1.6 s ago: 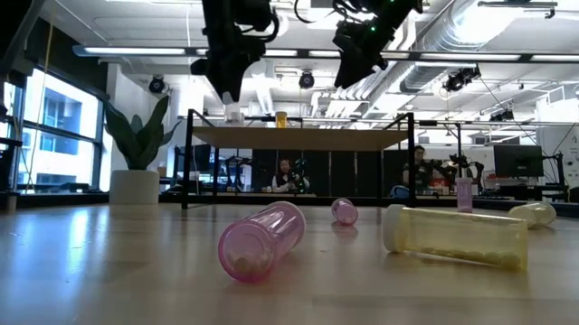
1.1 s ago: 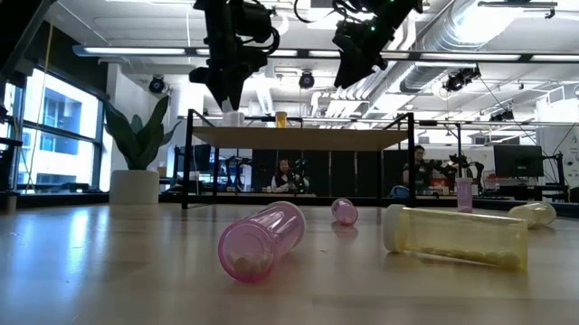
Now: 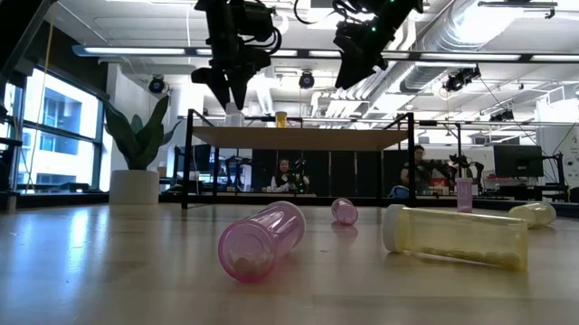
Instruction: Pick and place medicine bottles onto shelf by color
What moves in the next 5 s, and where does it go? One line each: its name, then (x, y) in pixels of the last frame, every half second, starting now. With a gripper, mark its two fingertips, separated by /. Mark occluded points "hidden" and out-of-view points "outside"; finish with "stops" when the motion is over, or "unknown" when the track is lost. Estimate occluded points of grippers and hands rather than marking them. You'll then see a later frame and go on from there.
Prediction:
robot's left gripper: (228, 111)/(239, 109) (226, 111)/(236, 109) (223, 99)/(232, 97) (219, 68)/(225, 64) (222, 41)/(225, 32) (220, 39)/(220, 25) stops
robot's right gripper: (337, 88)/(343, 90) (337, 88)/(343, 90) (337, 88)/(343, 90) (343, 65)/(351, 71) (374, 41)/(384, 49) (411, 38)/(423, 43) (454, 83)/(470, 83) (456, 95)/(472, 98) (457, 130)/(478, 133) (451, 159)/(473, 164) (452, 176)/(473, 180)

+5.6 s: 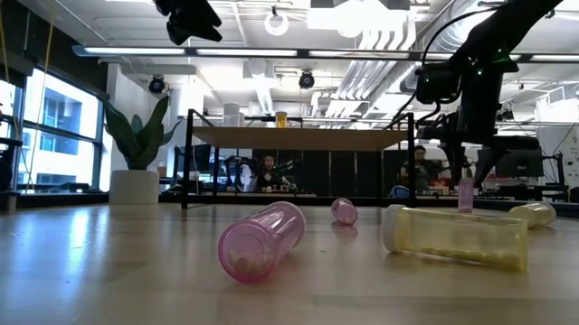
pink medicine bottle: (466, 195) (452, 165) (438, 135) (419, 111) (392, 97) (374, 96) (367, 111) (363, 121) stops
robot's right gripper: (456, 186)/(473, 188) (456, 180)/(469, 182) (441, 140)/(453, 141) (414, 88)/(424, 91) (384, 64)/(392, 67) (365, 93)/(371, 96) (357, 108)/(363, 111) (360, 117)/(366, 119) stops

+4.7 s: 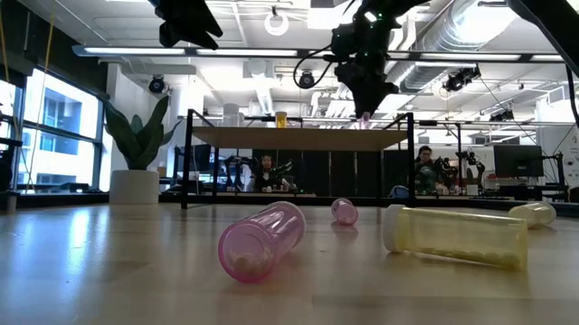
robot's right gripper: (359, 118)/(366, 121) (356, 114)/(363, 117) (359, 84)/(366, 88) (377, 71)/(385, 77) (431, 70)/(443, 81) (477, 72)/(498, 91) (395, 11)/(422, 56) (388, 42)/(411, 76) (438, 128)/(467, 154) (466, 199)/(495, 213) (474, 245)/(501, 250)

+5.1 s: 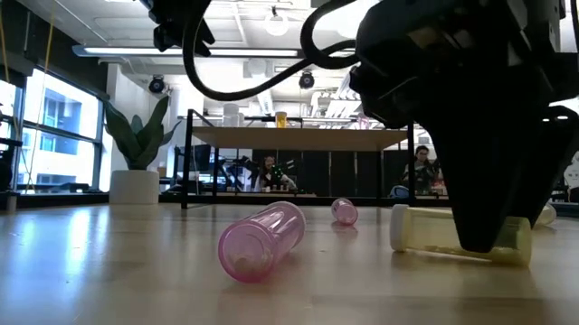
yellow medicine bottle: (460, 235) (466, 221) (361, 101) (300, 32) hidden hidden hidden hidden hidden hidden hidden
robot's left gripper: (209, 55)/(213, 44) (209, 55)/(213, 44) (211, 45)/(212, 30) (217, 40)/(217, 25) (241, 12)/outside (271, 3)/outside outside outside outside outside outside
robot's right gripper: (475, 245)/(502, 250) (485, 231)/(493, 234) (354, 91)/(364, 104) (296, 36)/(304, 48) outside/(284, 3) outside outside outside outside stops

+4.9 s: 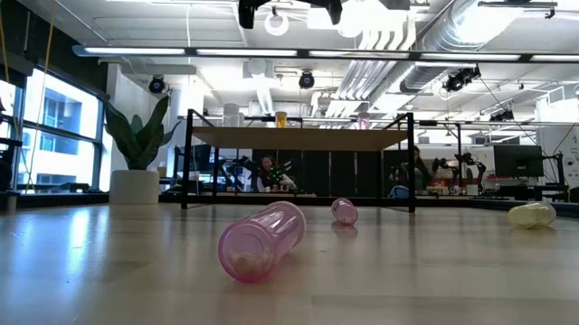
yellow medicine bottle: hidden hidden (290, 2) (285, 12) (282, 32) (291, 51) (291, 51) (291, 52) (291, 52) (293, 55) (297, 63)
robot's left gripper: outside outside outside (293, 15)/(295, 7) (291, 40)/(293, 33) (300, 60)/(301, 53) (301, 57)/(303, 51) (300, 58)/(302, 51) (300, 59)/(303, 50) (297, 64)/(300, 53) (290, 74)/(296, 63)
robot's right gripper: outside outside outside/(304, 14) outside outside/(308, 9) (296, 10)/(296, 27) (291, 32)/(292, 47) (292, 36)/(292, 47) (292, 37)/(293, 47) (293, 41)/(294, 51) (299, 46)/(300, 54)

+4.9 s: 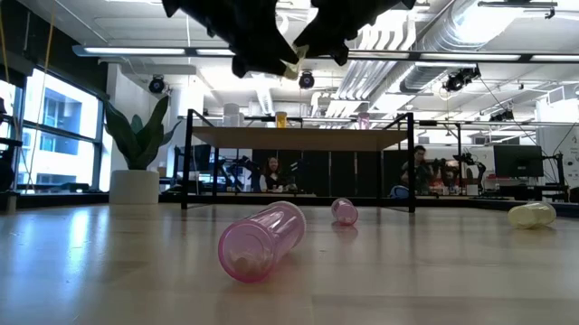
yellow medicine bottle: (295, 60) (305, 79) (315, 98) (323, 116) (324, 123) stops
robot's left gripper: (291, 73)/(297, 62) (287, 79)/(293, 69) (264, 67)/(271, 58) (249, 52)/(256, 42) (248, 53)/(255, 45) stops
robot's right gripper: (297, 46)/(298, 55) (308, 58)/(310, 65) (319, 76)/(322, 80) (320, 108)/(322, 111) (320, 116)/(323, 118) (322, 117)/(324, 119) (322, 117)/(326, 120) (321, 116)/(324, 118) (321, 114)/(325, 116) (321, 111)/(325, 113) (323, 98)/(327, 102)

